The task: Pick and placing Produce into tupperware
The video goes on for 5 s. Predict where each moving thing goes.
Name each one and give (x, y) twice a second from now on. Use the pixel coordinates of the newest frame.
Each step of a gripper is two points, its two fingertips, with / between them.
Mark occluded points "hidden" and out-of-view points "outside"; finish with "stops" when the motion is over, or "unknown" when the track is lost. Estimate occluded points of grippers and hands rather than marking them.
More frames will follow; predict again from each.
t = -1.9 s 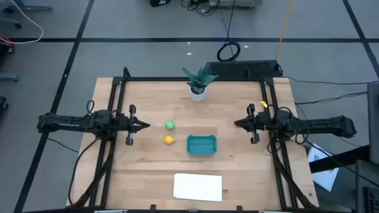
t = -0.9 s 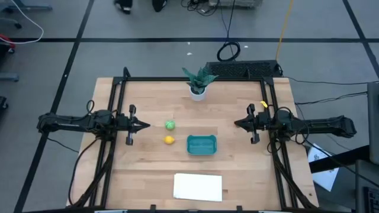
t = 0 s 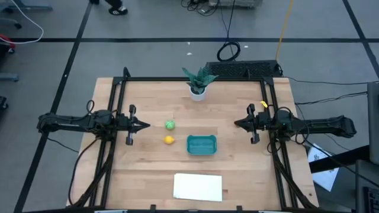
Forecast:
robot's left gripper: (150, 126)/(150, 126) (150, 126)/(150, 126) (150, 126)/(150, 126) (149, 120)/(149, 121) (147, 111)/(147, 111) (147, 111)/(147, 111) (150, 107)/(150, 108) (160, 104)/(160, 104) (168, 96)/(168, 97) (171, 90)/(171, 90) (178, 91)/(177, 91)

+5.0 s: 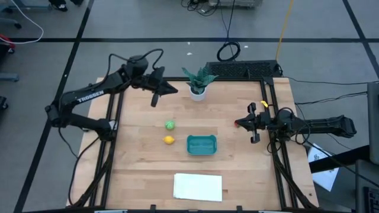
robot's left gripper: (178, 91)/(177, 91) (177, 92)/(177, 92) (173, 97)/(173, 97) (171, 104)/(170, 104) (171, 103)/(171, 104) (171, 104)/(170, 106) (174, 103)/(169, 111) (176, 100)/(170, 111) (174, 109)/(168, 118) (176, 118)/(168, 125) (175, 120)/(167, 127)

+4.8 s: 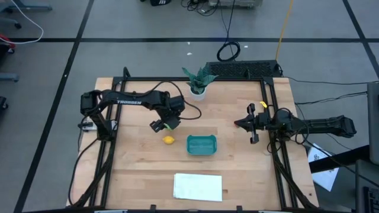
green toy cabbage: (170, 125) (170, 125) (170, 125) (170, 125) (170, 125) (170, 125) (169, 125) (171, 124) (173, 121) (174, 118) (176, 116)
robot's left gripper: (176, 120)/(167, 127) (175, 120)/(167, 128) (178, 117)/(169, 127) (175, 120)/(166, 129) (176, 120)/(167, 129) (175, 121)/(166, 130) (173, 123)/(167, 129) (173, 122)/(167, 129) (176, 116)/(171, 122) (176, 114)/(170, 120) (180, 114)/(174, 121)

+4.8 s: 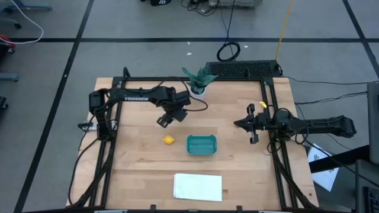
green toy cabbage: (175, 117) (176, 116) (175, 113) (174, 110) (177, 109) (184, 115) (191, 121) (196, 126) (198, 130) (200, 134) (200, 137)
robot's left gripper: (178, 113)/(173, 120) (180, 114)/(174, 121) (180, 113)/(174, 120) (177, 106)/(172, 114) (179, 105)/(175, 114) (188, 108)/(185, 118) (194, 115)/(192, 125) (197, 125)/(195, 134) (198, 131)/(195, 139) (198, 129)/(198, 139) (197, 136)/(196, 146)

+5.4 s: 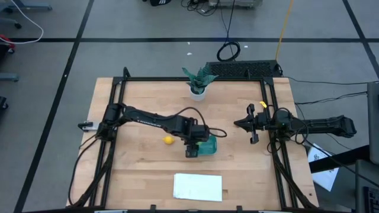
robot's left gripper: (198, 137)/(198, 146) (199, 139)/(199, 148) (198, 139)/(197, 148) (196, 139)/(195, 148) (196, 141)/(195, 150) (196, 140)/(195, 149) (196, 141)/(195, 150) (196, 143)/(193, 153) (198, 141)/(195, 152) (201, 133)/(198, 145) (199, 136)/(198, 141)

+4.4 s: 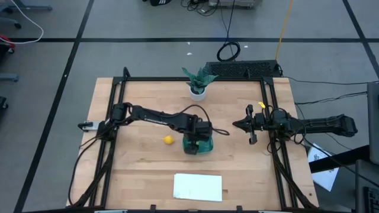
robot's left gripper: (200, 134)/(197, 145) (199, 135)/(198, 142) (195, 138)/(195, 138) (194, 133)/(194, 134) (193, 123)/(193, 123) (185, 109)/(185, 109) (169, 100)/(169, 100) (145, 95)/(145, 95) (150, 106)/(150, 107) (152, 111)/(152, 112) (159, 118)/(159, 118)

